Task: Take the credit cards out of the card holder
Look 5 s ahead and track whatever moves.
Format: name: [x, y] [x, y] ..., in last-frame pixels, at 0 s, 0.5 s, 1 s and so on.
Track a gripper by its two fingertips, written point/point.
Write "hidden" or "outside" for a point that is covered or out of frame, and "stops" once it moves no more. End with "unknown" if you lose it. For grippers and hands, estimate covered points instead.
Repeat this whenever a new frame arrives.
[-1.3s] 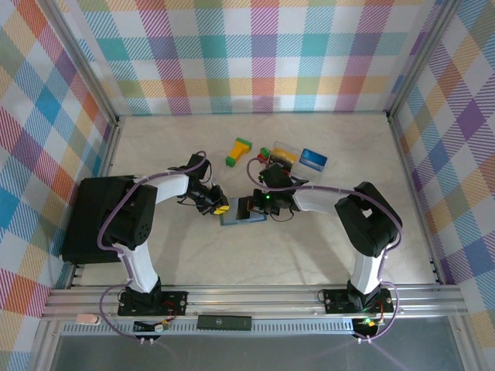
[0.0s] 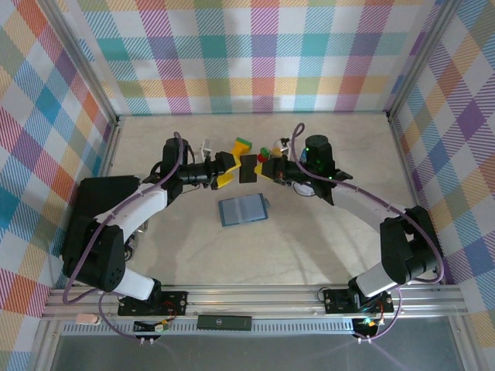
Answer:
black credit card: [248, 169] [248, 165] [247, 162] [253, 156] [270, 145] [279, 157] [281, 160] [280, 162] [280, 162] hidden [280, 162]
robot's left gripper: [234, 174]/[242, 165] [243, 163]/[244, 161] [244, 158]/[244, 158] [226, 168]/[233, 161] [178, 178]/[197, 165] [171, 182]/[192, 170] [173, 180]/[193, 169] [178, 181]/[197, 169] [179, 182]/[197, 170] [171, 187]/[191, 174] [161, 192]/[180, 176]
robot's right gripper: [256, 171]/[256, 171] [255, 166]/[255, 166] [252, 167]/[252, 168] [255, 159]/[255, 159] [274, 150]/[274, 150] [282, 158]/[282, 158] [285, 161]/[285, 161] [286, 160]/[286, 159] [282, 158]/[285, 154] [252, 174]/[263, 166] [226, 205]/[244, 201]

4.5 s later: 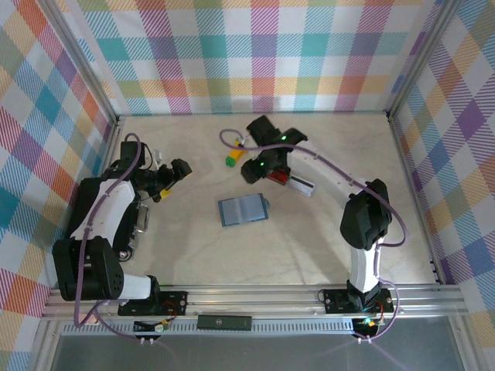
robot's left gripper: [171, 187]/[191, 174] [161, 192]/[180, 176] [161, 193]/[181, 178] [161, 194]/[181, 179] [162, 194]/[182, 179] [162, 190]/[182, 175] [159, 165]/[185, 155] [143, 177]/[171, 172] [149, 183]/[177, 182] [159, 181]/[185, 182] [161, 180]/[186, 181]
robot's right gripper: [251, 175]/[262, 167] [226, 206]/[244, 201] [223, 215]/[241, 210] [227, 216]/[240, 212] [231, 213]/[239, 212] [227, 187]/[247, 186] [294, 164]/[324, 163] [344, 189]/[372, 196] [334, 184]/[361, 188] [328, 181]/[355, 182] [333, 175]/[360, 177]

